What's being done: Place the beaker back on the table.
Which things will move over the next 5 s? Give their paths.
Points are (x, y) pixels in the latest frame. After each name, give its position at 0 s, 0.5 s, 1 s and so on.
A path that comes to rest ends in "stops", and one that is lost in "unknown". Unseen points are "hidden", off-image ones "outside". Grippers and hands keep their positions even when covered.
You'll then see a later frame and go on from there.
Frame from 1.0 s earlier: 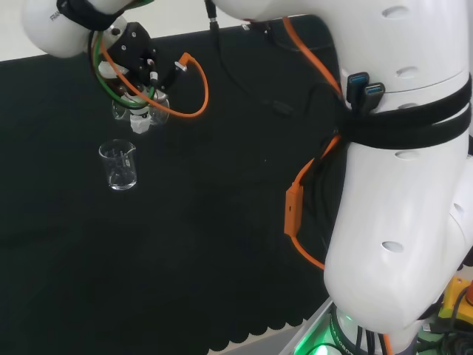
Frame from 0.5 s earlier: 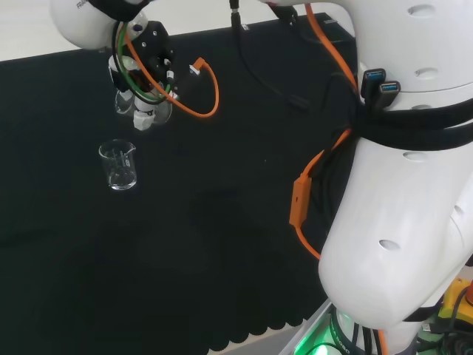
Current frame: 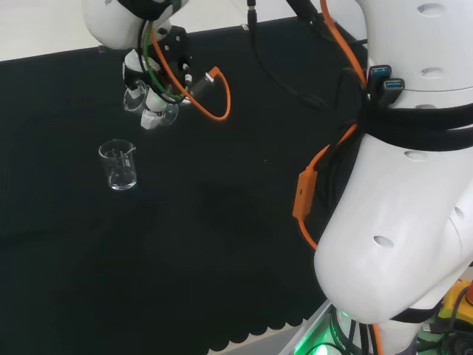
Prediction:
clear glass beaker: (151, 106) (156, 113) (158, 120) (159, 126) (160, 131) (160, 137) (157, 138) (157, 136) (155, 139) (154, 142) (154, 144)
robot's hand: (149, 105) (148, 110) (150, 119) (148, 126) (151, 132) (150, 137) (147, 137) (146, 136) (145, 139) (143, 141) (149, 146)

